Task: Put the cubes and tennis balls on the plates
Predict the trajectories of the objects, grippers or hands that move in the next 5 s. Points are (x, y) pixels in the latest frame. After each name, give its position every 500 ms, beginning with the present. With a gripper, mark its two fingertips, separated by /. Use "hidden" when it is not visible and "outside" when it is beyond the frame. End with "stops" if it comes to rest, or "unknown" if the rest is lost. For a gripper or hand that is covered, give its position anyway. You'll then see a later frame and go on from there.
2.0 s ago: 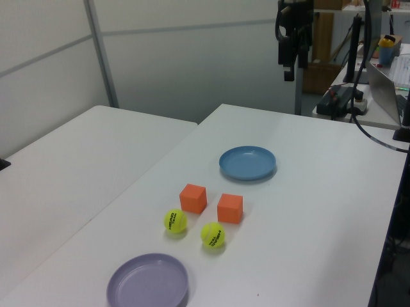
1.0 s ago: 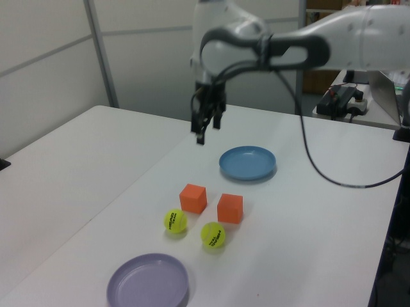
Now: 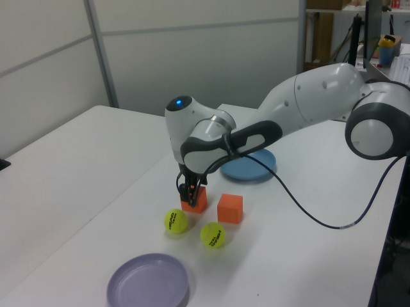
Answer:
orange cube: (193, 199) (194, 195) (217, 155) (241, 153) (249, 162) stops
orange cube: (230, 209) (230, 209) (230, 209) (230, 209) (230, 209) (230, 209) (230, 207) (229, 191) (227, 160) (229, 151) (230, 153)
gripper: (205, 184)/(193, 204) (202, 189)/(195, 203) (229, 142)/(219, 153) (247, 147)/(235, 162) (241, 133)/(227, 151) (234, 164)/(224, 186) (236, 190)/(230, 214) (231, 191)/(226, 207) (227, 141)/(218, 153) (236, 143)/(226, 155) (216, 134)/(200, 149)

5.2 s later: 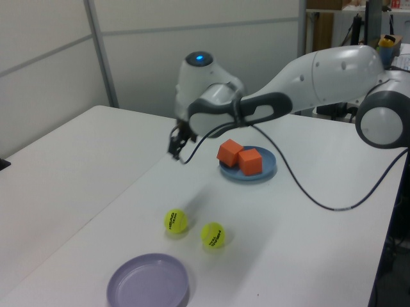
yellow tennis ball: (176, 221) (176, 221) (176, 221) (174, 221) (160, 233) (153, 276) (141, 305) stops
yellow tennis ball: (213, 235) (213, 235) (213, 235) (213, 235) (213, 235) (213, 235) (213, 235) (216, 235) (222, 232) (197, 229) (169, 247)
gripper: (194, 142)/(178, 158) (171, 187)/(156, 208) (178, 206)/(165, 230) (179, 212)/(170, 230) (161, 217)/(151, 236) (164, 236)/(149, 266) (190, 216)/(180, 247) (213, 223)/(208, 253) (223, 223)/(220, 243) (207, 216)/(203, 236) (152, 237)/(142, 258)

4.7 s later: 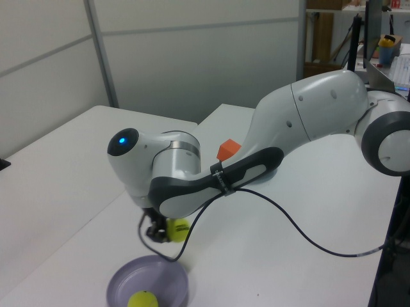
yellow tennis ball: (177, 229) (162, 260) (165, 280) (172, 285) stops
gripper: (178, 219)/(171, 239) (149, 252)/(139, 275) (148, 239)/(131, 271) (188, 156)/(173, 180) (236, 105)/(219, 125) (267, 81)/(248, 97) (276, 74)/(256, 90) (315, 45)/(293, 60) (355, 32)/(334, 47) (359, 35)/(339, 50) (352, 40)/(333, 54)

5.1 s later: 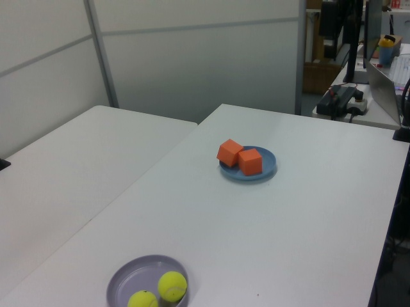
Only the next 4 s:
gripper: (349, 42)/(331, 56) (335, 54)/(322, 71) (333, 56)/(320, 72) (339, 53)/(325, 68) (344, 50)/(329, 64) (344, 48)/(329, 61) (342, 49)/(327, 61) (343, 49)/(327, 61) (346, 47)/(330, 58)

